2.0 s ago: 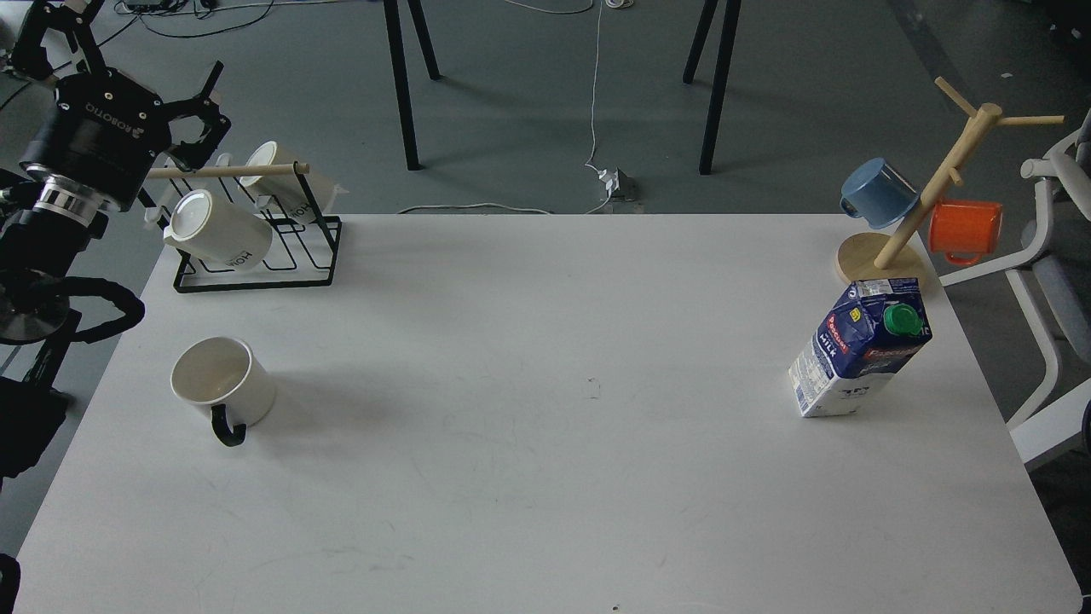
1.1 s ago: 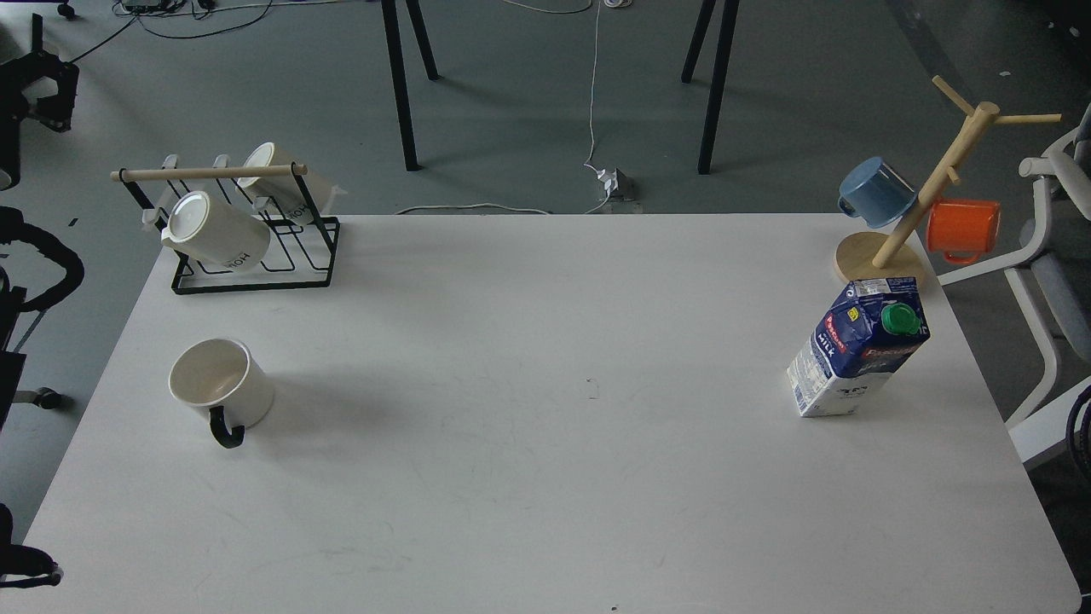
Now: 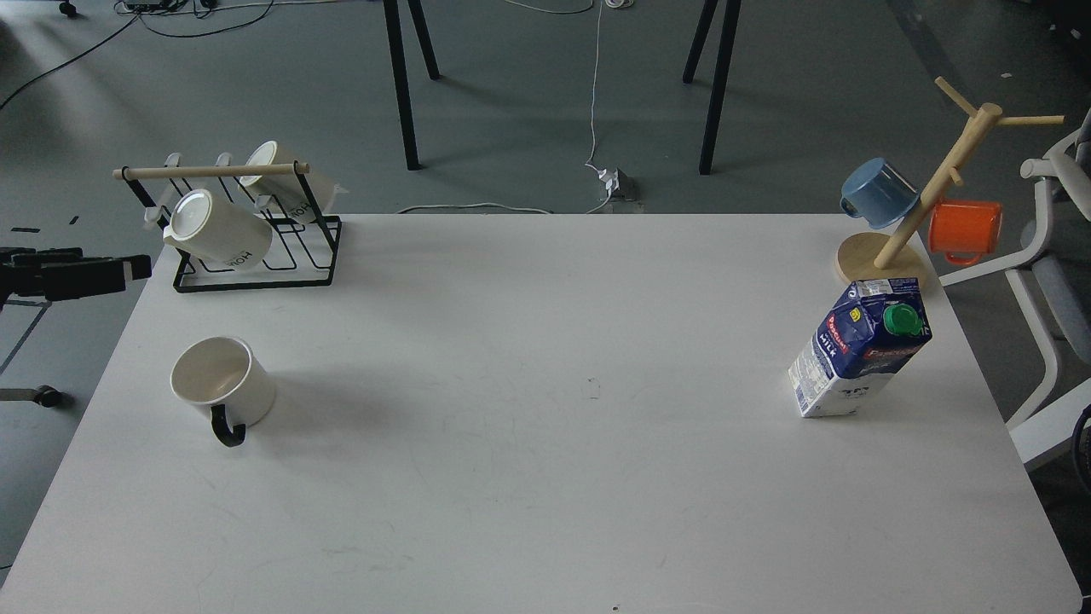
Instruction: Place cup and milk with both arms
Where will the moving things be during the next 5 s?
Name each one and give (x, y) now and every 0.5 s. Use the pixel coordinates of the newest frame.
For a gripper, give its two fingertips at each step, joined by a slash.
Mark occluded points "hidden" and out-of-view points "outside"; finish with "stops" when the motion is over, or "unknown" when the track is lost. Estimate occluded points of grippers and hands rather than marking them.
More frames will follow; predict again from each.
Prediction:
white mug with black handle: (223, 387) (223, 387) (223, 387) (223, 387) (223, 387) (223, 387) (230, 380) (343, 365) (536, 380) (579, 433) (565, 430)
robot's left gripper: (111, 303)/(37, 278) (146, 378)/(82, 345) (174, 390)/(112, 364) (194, 397)/(134, 375) (189, 413)/(132, 391) (197, 417)/(163, 403) (176, 407)/(172, 406) (256, 329)/(253, 327) (521, 386)/(518, 383) (526, 433)/(519, 426) (513, 427)/(505, 420)

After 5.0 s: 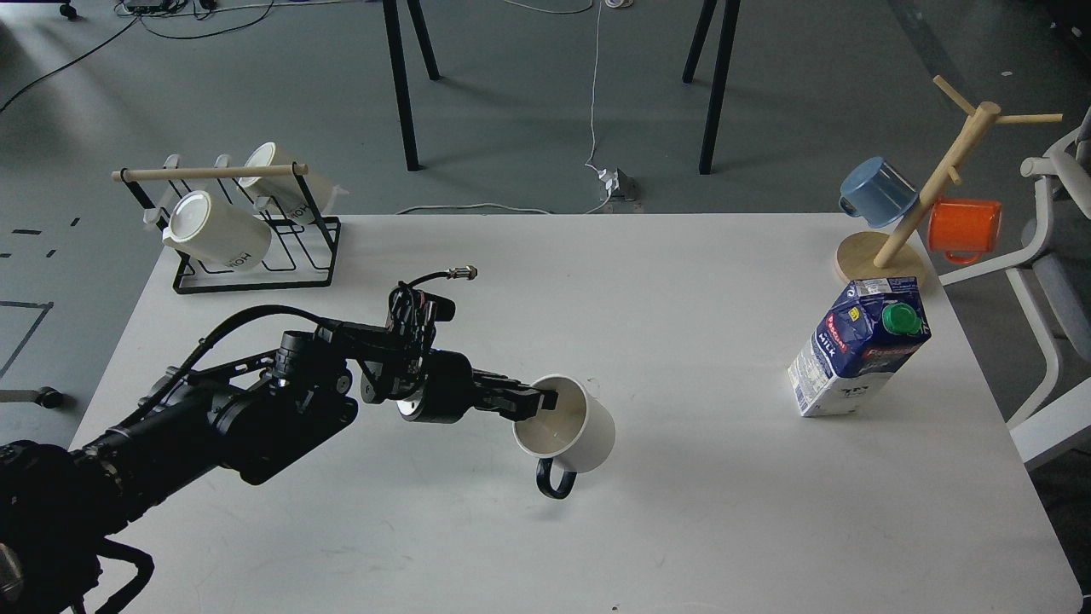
robot's left gripper: (512, 427)/(504, 419) (501, 423)/(485, 407) (490, 399)/(451, 371) (405, 281)/(377, 307) (280, 202)/(303, 259) (282, 244)/(303, 300) (285, 256)/(305, 311) (292, 258)/(313, 314) (290, 261)/(310, 316) (290, 264)/(310, 320) (290, 273)/(308, 328)
robot's right gripper: outside outside outside (1045, 385)/(962, 406) (941, 422)/(869, 441) (922, 383)/(850, 400) (916, 371)/(844, 386) (899, 365)/(829, 379) (889, 367)/(819, 379) (892, 358)/(822, 369) (865, 356)/(828, 362)

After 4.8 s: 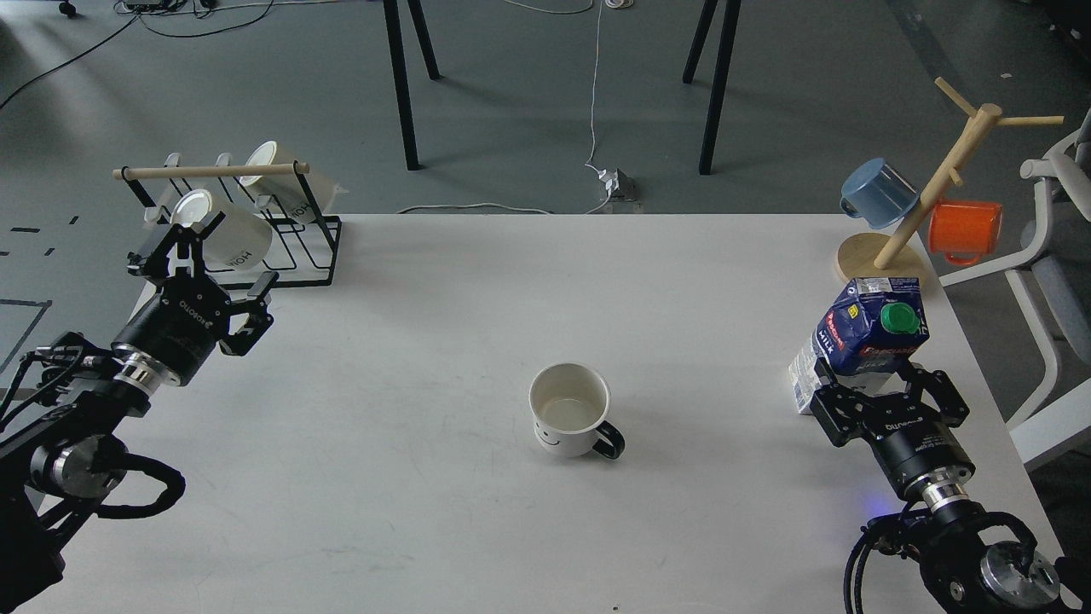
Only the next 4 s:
blue and white milk carton: (859, 348) (806, 342) (753, 335) (700, 372) (682, 386) (676, 391) stops
robot's left gripper: (289, 265)/(309, 320) (290, 282)/(304, 336) (297, 292)/(311, 345) (296, 291)/(310, 345) (297, 292)/(310, 346) (297, 294)/(310, 348) (297, 294)/(311, 348) (302, 294)/(316, 348) (284, 267)/(301, 323)
robot's right gripper: (871, 355)/(828, 361) (857, 348)/(820, 354) (778, 339)/(743, 351) (715, 391)/(682, 407) (703, 392)/(665, 411) (715, 399)/(652, 433) (735, 434)/(672, 470) (832, 454)/(767, 494) (962, 219)/(877, 261)

